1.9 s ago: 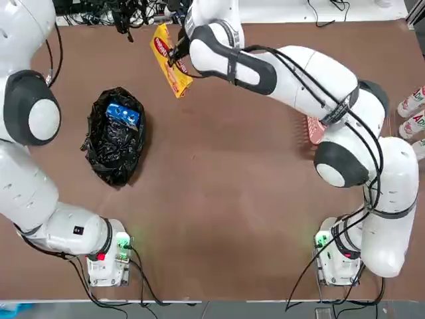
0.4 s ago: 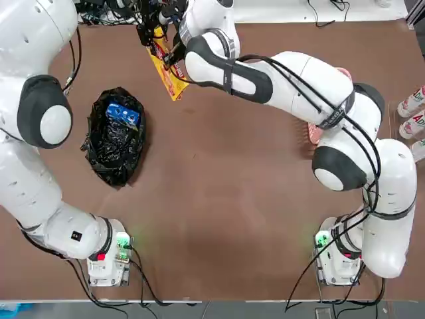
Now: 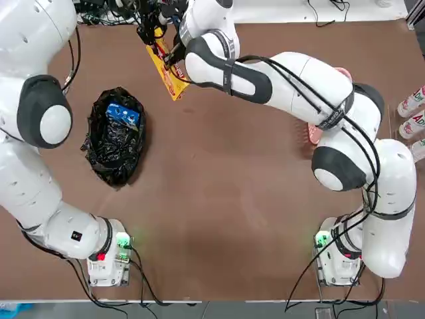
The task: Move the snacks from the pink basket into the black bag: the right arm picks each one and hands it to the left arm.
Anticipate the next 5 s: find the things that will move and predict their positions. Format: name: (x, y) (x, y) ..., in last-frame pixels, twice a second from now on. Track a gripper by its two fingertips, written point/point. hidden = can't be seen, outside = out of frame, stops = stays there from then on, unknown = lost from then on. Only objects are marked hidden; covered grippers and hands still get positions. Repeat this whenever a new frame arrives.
yellow wafer snack pack: (169, 63) (166, 63) (148, 60) (116, 58) (101, 81) (102, 106) (106, 109) (110, 112) (111, 120) stops
left gripper: (156, 53)/(165, 39) (154, 52)/(160, 40) (137, 49)/(143, 36) (103, 48)/(109, 35) (86, 72)/(93, 58) (87, 99)/(93, 86) (91, 103)/(96, 90) (94, 106)/(100, 94) (92, 109)/(102, 97) (93, 105)/(103, 89) (84, 84)/(96, 65)
right gripper: (164, 59)/(167, 68) (161, 58)/(165, 69) (158, 56)/(162, 66) (173, 41)/(177, 51) (203, 28)/(206, 37) (232, 31)/(235, 38) (268, 39)/(271, 46) (304, 46)/(306, 54) (316, 58)/(317, 66) (320, 66)/(322, 73) (322, 76)/(331, 78)

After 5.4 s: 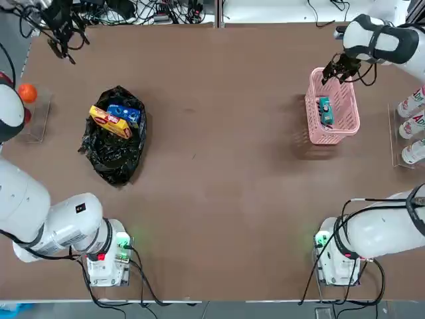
left gripper: (74, 64)/(89, 44) (60, 35)/(77, 17) outside outside outside outside outside outside outside outside outside
right gripper: (323, 84)/(340, 82) (325, 84)/(343, 83) (322, 87)/(341, 86) (322, 90)/(340, 89) (323, 94)/(339, 92) (323, 98)/(338, 96) (322, 101)/(336, 99) (319, 103)/(334, 102) (318, 105)/(333, 104) (318, 108)/(333, 107) (318, 110)/(333, 109)

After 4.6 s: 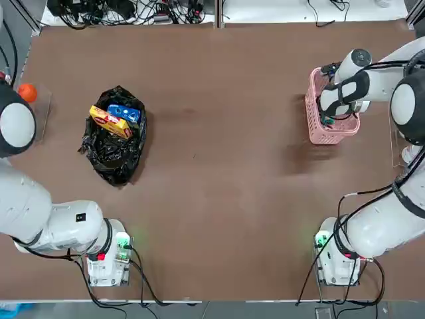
small teal snack pack: (325, 111) hidden hidden hidden hidden hidden hidden (335, 108) (340, 101) (343, 86) (328, 78)
right gripper: (318, 109)/(333, 108) (318, 110)/(333, 109) (319, 111)/(332, 110) (320, 112)/(332, 110) (320, 111)/(332, 110) (321, 111)/(332, 110) (321, 110)/(333, 109) (329, 106)/(340, 104) (333, 98)/(343, 96) (336, 84)/(346, 80) (321, 76)/(331, 72)

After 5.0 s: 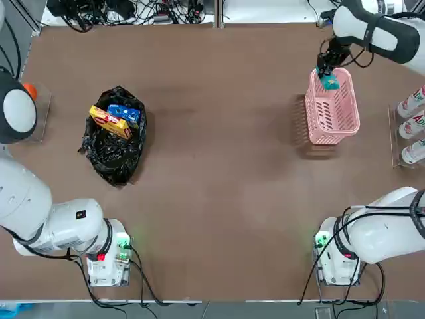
small teal snack pack: (328, 78) (306, 74) (264, 71) (236, 64) (207, 57) (191, 54) (184, 54) (183, 54) (183, 54) (182, 54) (177, 54)
left gripper: (86, 31)/(101, 15) (100, 31)/(114, 14) (112, 28)/(126, 13) (129, 32)/(143, 15) (146, 37)/(160, 18) (160, 47)/(175, 31) (169, 56)/(183, 41) (170, 59)/(184, 45) (171, 61)/(183, 51) (172, 56)/(180, 53) (167, 55)/(175, 53)
right gripper: (321, 76)/(331, 72) (301, 70)/(311, 67) (262, 62)/(272, 68) (235, 57)/(243, 66) (207, 51)/(213, 64) (192, 49)/(197, 63) (187, 49)/(190, 63) (186, 49)/(188, 63) (186, 49)/(188, 63) (185, 47)/(188, 65) (184, 43)/(190, 68)

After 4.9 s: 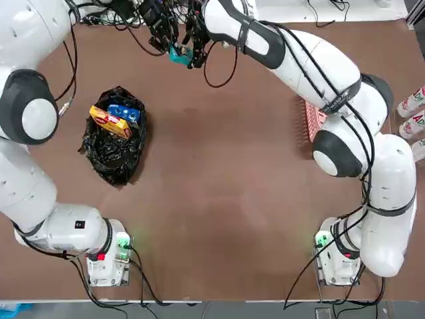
small teal snack pack: (181, 54) (161, 53) (123, 64) (103, 94) (93, 117) (97, 128) (99, 133) stops
left gripper: (171, 55)/(179, 53) (151, 53)/(160, 50) (113, 62)/(121, 62) (93, 92)/(101, 92) (83, 114)/(91, 115) (88, 123)/(95, 124) (89, 122)/(98, 121) (80, 98)/(94, 96) (67, 59)/(86, 55) (55, 29)/(78, 24) (48, 16)/(72, 13)
right gripper: (183, 43)/(189, 68) (185, 41)/(191, 67) (193, 45)/(207, 66) (219, 41)/(238, 51) (250, 37)/(271, 38) (285, 35)/(305, 33) (314, 43)/(334, 40) (332, 48)/(351, 47) (339, 43)/(358, 41) (336, 37)/(356, 36) (337, 29)/(358, 28)

